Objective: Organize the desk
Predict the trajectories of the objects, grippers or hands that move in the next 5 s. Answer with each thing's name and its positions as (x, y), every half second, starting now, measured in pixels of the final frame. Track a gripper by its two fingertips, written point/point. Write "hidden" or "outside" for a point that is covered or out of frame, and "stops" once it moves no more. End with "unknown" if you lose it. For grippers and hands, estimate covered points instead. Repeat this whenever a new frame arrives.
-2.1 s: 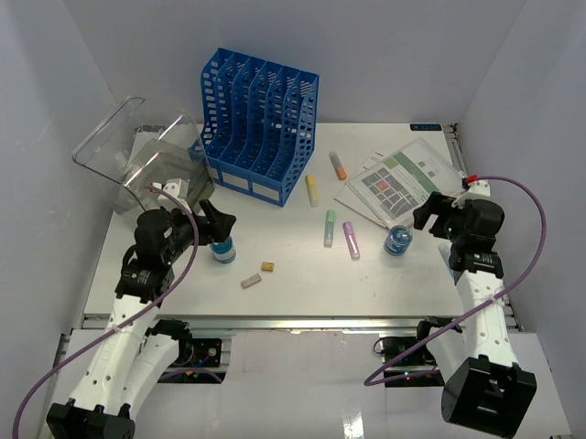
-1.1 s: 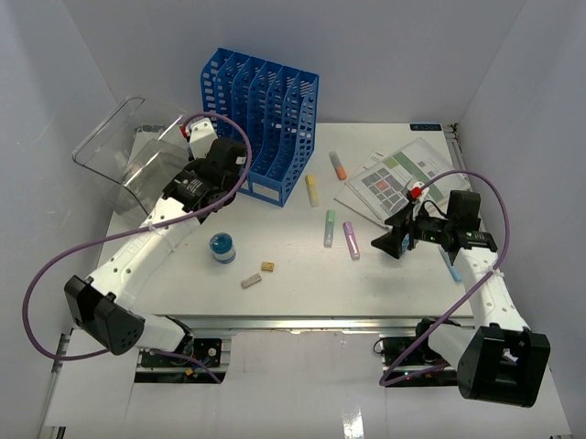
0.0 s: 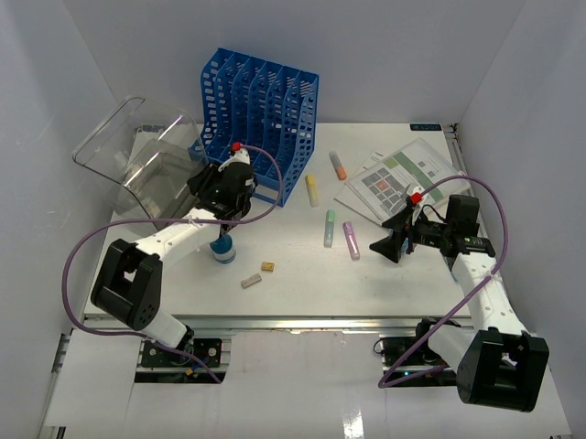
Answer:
robot's left gripper: (188, 180)/(196, 183) (187, 181)/(195, 184) (180, 181)/(188, 184) (180, 183)/(183, 184) (180, 183)/(182, 183) (183, 184)/(183, 184) (206, 196)/(206, 196) (183, 197)/(203, 198) (181, 183)/(205, 187) (173, 178)/(204, 172) (174, 195)/(202, 187)
robot's right gripper: (369, 245)/(381, 224) (369, 245)/(381, 224) (369, 245)/(381, 224) (369, 245)/(381, 223) (368, 245)/(380, 224) (344, 256)/(351, 235) (334, 256)/(337, 233) (334, 261)/(335, 237) (286, 238)/(289, 218) (223, 211)/(237, 203) (191, 191)/(203, 189)

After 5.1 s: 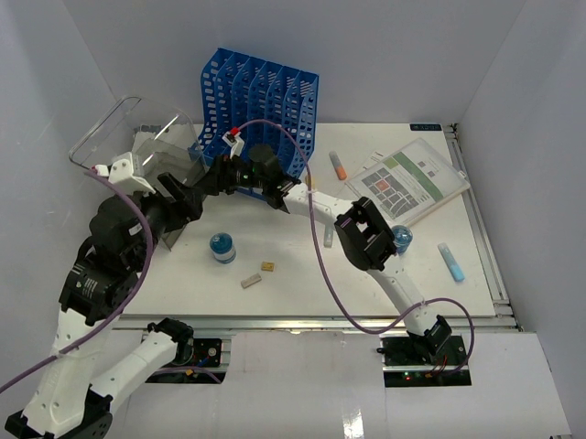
robot's left gripper: (173, 197)/(201, 188) (172, 199)/(199, 190) (173, 200)/(200, 191) (175, 202)/(202, 193) (179, 207)/(205, 199) (182, 223)/(210, 214) (179, 230)/(208, 219) (166, 227)/(195, 212) (167, 214)/(196, 197) (160, 212)/(187, 194) (165, 198)/(186, 184)
robot's right gripper: (191, 189)/(202, 187) (184, 182)/(195, 181) (178, 177)/(187, 177) (178, 181)/(185, 181) (181, 180)/(183, 180) (182, 179)/(184, 179) (188, 167)/(190, 167) (190, 157)/(192, 158) stops

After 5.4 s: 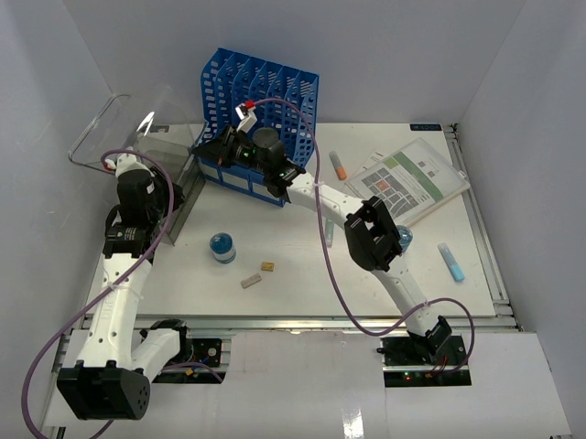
blue jar with white label: (223, 248) (223, 248) (223, 248) (223, 248) (223, 248) (223, 248) (223, 248) (222, 248) (222, 249) (226, 245) (232, 240)
robot's left gripper: (171, 193)/(180, 187) (181, 193)/(186, 189) (176, 184)/(183, 179) (165, 180)/(174, 173) (159, 177)/(168, 170) (159, 175)/(167, 169) (161, 173)/(167, 168) (164, 173)/(169, 170) (164, 174)/(169, 171) (163, 175)/(168, 172) (174, 183)/(193, 173)
robot's right gripper: (193, 151)/(195, 151) (210, 157)/(217, 156) (224, 195)/(229, 178) (234, 269)/(235, 244) (223, 259)/(225, 232) (217, 261)/(219, 233) (218, 258)/(218, 230) (218, 259)/(217, 232) (216, 259)/(214, 237) (214, 259)/(213, 238) (222, 250)/(224, 230)

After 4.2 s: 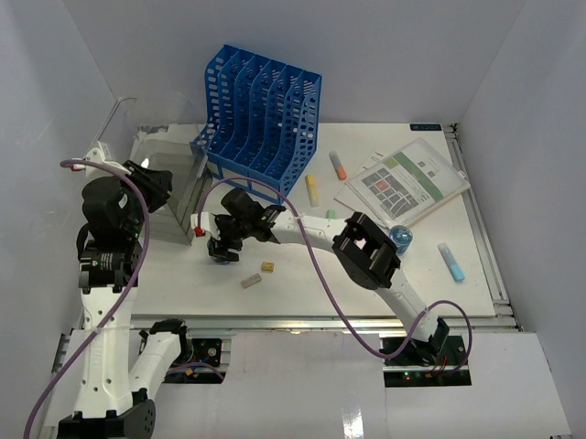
blue jar with white label: (222, 249) (228, 243) (233, 238) stops
robot's left gripper: (164, 175)/(169, 171) (165, 176)/(170, 172) (179, 184)/(198, 176) (181, 183)/(203, 177) (167, 182)/(195, 179) (164, 200)/(191, 196) (164, 204)/(191, 200) (164, 205)/(191, 200) (165, 205)/(192, 200) (170, 213)/(195, 208) (180, 216)/(203, 211)
robot's right gripper: (215, 260)/(213, 238) (214, 258)/(214, 236) (228, 242)/(231, 223) (227, 244)/(231, 224) (222, 236)/(227, 210) (204, 174)/(215, 170) (198, 169)/(208, 173) (191, 175)/(199, 178) (186, 176)/(192, 178) (189, 177)/(190, 178) (194, 173)/(195, 174)

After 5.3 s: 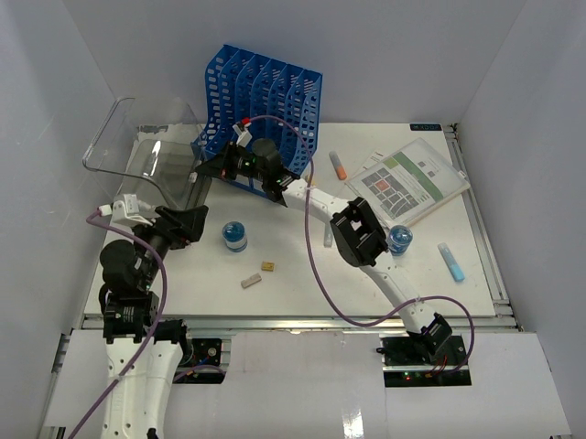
blue jar with white label: (234, 237) (234, 237) (234, 237) (234, 237) (234, 237) (234, 237) (234, 237) (234, 237) (234, 237) (230, 227) (216, 205)
robot's left gripper: (183, 211)/(205, 205) (180, 213)/(202, 204) (180, 208)/(202, 196) (184, 200)/(203, 186) (190, 186)/(201, 176) (192, 180)/(197, 175) (191, 173)/(193, 171) (188, 172)/(189, 171) (187, 174)/(188, 173) (184, 176)/(185, 175) (182, 170)/(183, 169)
robot's right gripper: (197, 168)/(198, 168) (202, 155)/(203, 156) (203, 151)/(204, 151) (202, 153)/(203, 153) (203, 156)/(204, 156) (201, 163)/(210, 161) (247, 201)/(258, 180) (239, 252)/(249, 227) (224, 247)/(234, 223) (227, 248)/(233, 228) (205, 213)/(206, 188)

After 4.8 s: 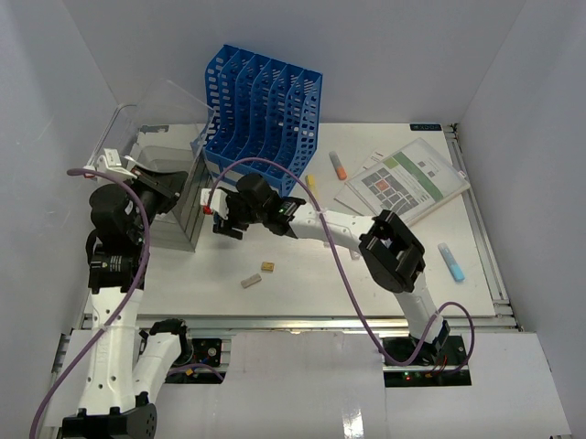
blue jar with white label: (226, 219) (202, 186) (188, 173) (162, 167) (159, 168) stops
blue jar with patterned lid: hidden (398, 241) (398, 241) (398, 241) (398, 241) (398, 241) (398, 241) (393, 241) (389, 241) (377, 242) (339, 247)
robot's right gripper: (218, 231)/(221, 208) (188, 194)/(192, 171) (168, 177)/(177, 157) (168, 181)/(180, 155) (200, 198)/(206, 167) (309, 217)/(321, 191) (387, 228)/(411, 210) (389, 235)/(410, 218) (380, 237)/(400, 221) (381, 247)/(396, 236) (338, 257)/(342, 237)

